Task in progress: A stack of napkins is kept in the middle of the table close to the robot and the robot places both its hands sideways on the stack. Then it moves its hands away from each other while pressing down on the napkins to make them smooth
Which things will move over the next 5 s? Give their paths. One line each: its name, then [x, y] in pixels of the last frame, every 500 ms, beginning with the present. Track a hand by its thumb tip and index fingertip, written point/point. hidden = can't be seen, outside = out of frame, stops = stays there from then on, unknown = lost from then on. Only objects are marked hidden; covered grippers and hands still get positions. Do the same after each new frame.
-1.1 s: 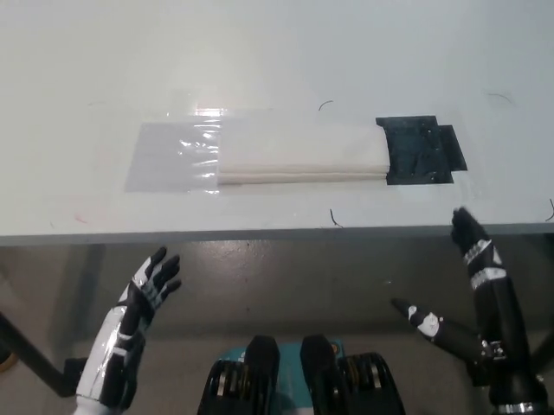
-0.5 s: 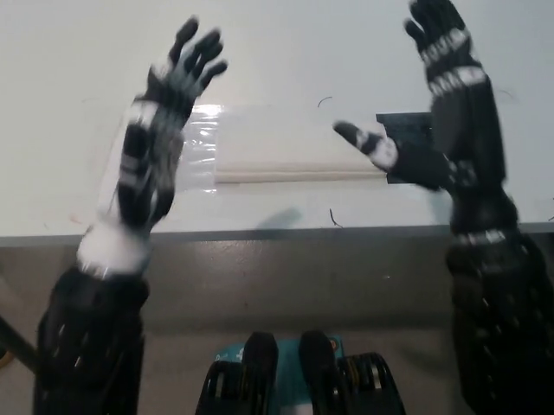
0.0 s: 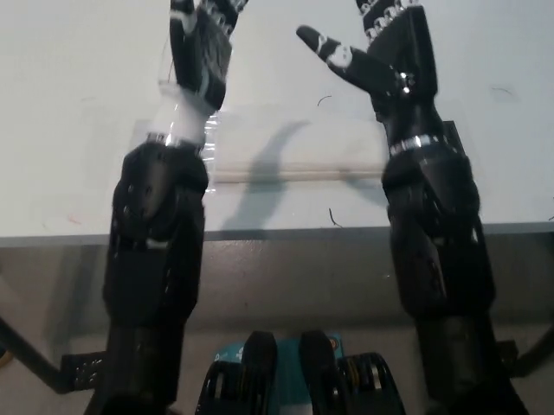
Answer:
stack of white napkins: [302, 150] [302, 150] [302, 150] [302, 150] [303, 150] [309, 153] [321, 156] [361, 152] [379, 148] [377, 143] [339, 160]
left hand: [181, 0]/[227, 0] [222, 0]/[265, 0] [222, 0]/[261, 1] [225, 24]/[258, 44] [256, 61]/[275, 81] [278, 77]/[283, 94] [271, 80]/[278, 97] [247, 79]/[256, 97] [201, 68]/[212, 84] [162, 59]/[184, 61] [164, 102]/[192, 78]
right hand: [299, 30]/[379, 0] [296, 24]/[355, 0] [290, 46]/[338, 23] [285, 78]/[329, 62] [284, 116]/[318, 89] [293, 138]/[322, 96] [306, 128]/[346, 95] [347, 119]/[392, 88] [367, 113]/[414, 85] [367, 110]/[416, 84] [327, 139]/[380, 103]

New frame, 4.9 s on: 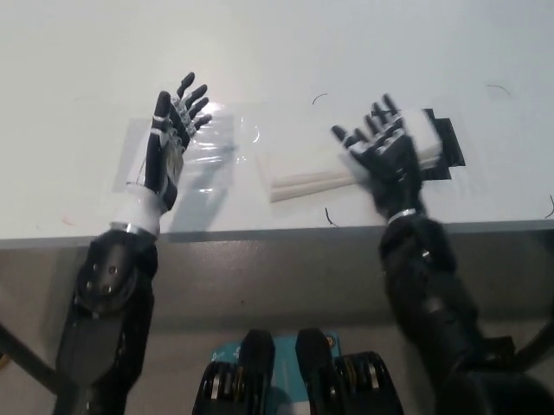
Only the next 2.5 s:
stack of white napkins: [350, 154] [296, 183] [286, 188] stops
left hand: [164, 93]/[191, 74] [160, 136]/[197, 94] [147, 202]/[184, 159] [131, 278]/[169, 226] [134, 373]/[174, 310] [153, 371]/[186, 318]
right hand: [333, 129]/[385, 96] [302, 180]/[357, 131] [393, 181]/[458, 95] [434, 242]/[512, 139] [382, 401]/[429, 301] [357, 392]/[409, 299]

